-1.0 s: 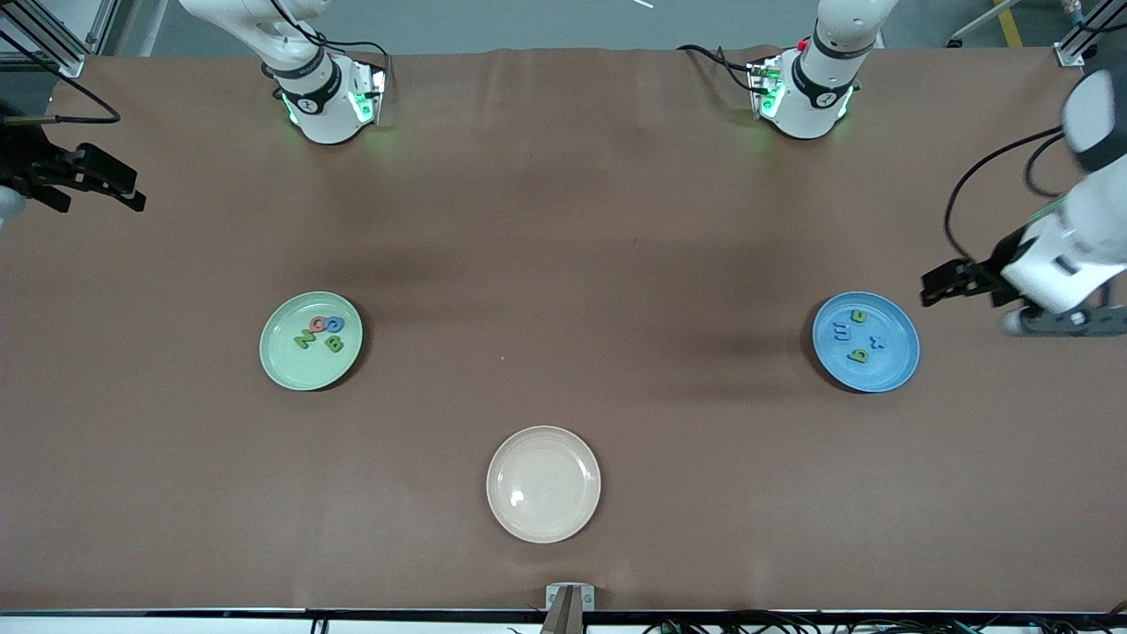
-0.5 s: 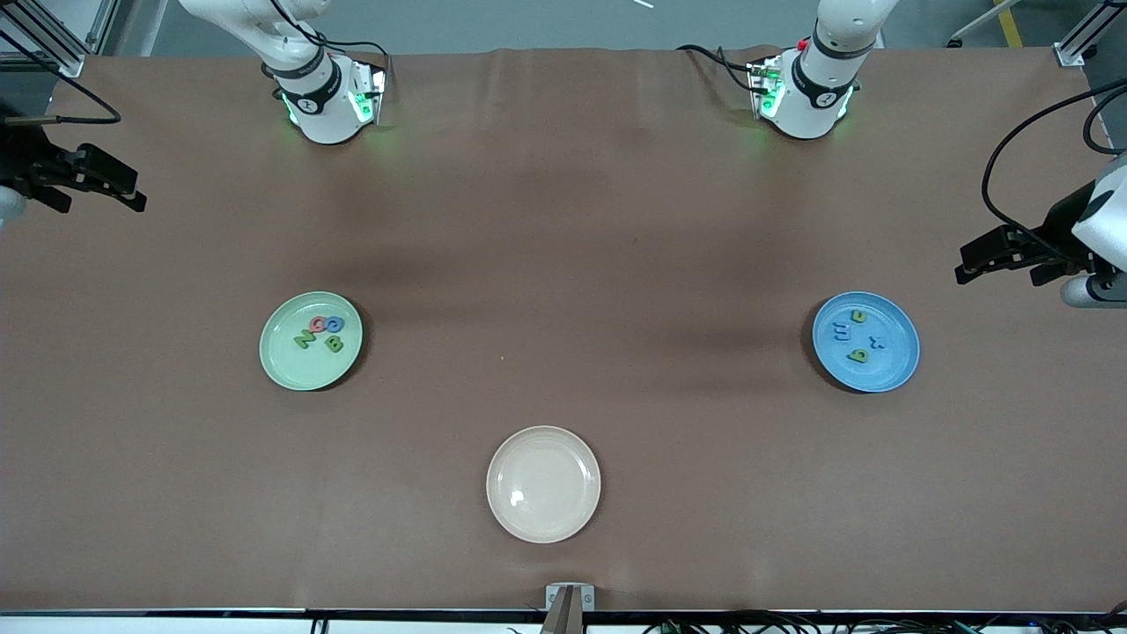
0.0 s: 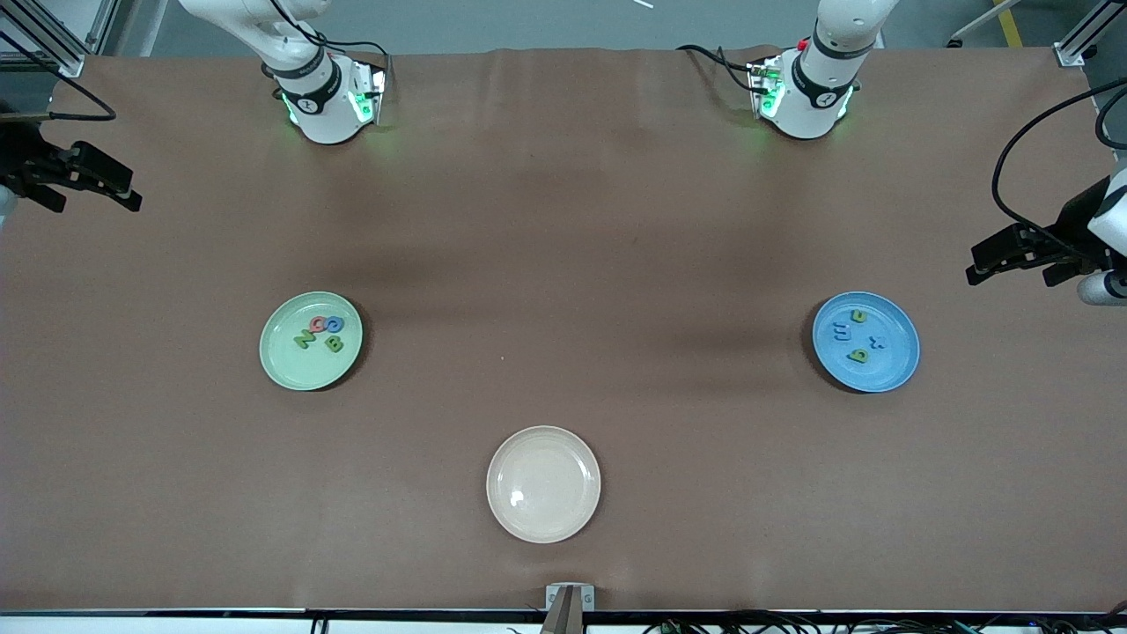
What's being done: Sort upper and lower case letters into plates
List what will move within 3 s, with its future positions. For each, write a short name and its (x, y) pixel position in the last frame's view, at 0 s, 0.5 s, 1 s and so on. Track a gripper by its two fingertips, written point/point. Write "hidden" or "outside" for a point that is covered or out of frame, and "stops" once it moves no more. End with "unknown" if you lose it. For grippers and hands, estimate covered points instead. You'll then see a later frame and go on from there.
robot's left gripper: (971, 279)/(1042, 280) (977, 281)/(1047, 281) (963, 292)/(1037, 291) (988, 283)/(1061, 278) (992, 278)/(1066, 273) (996, 258)/(1071, 253) (1007, 263)/(1082, 257)

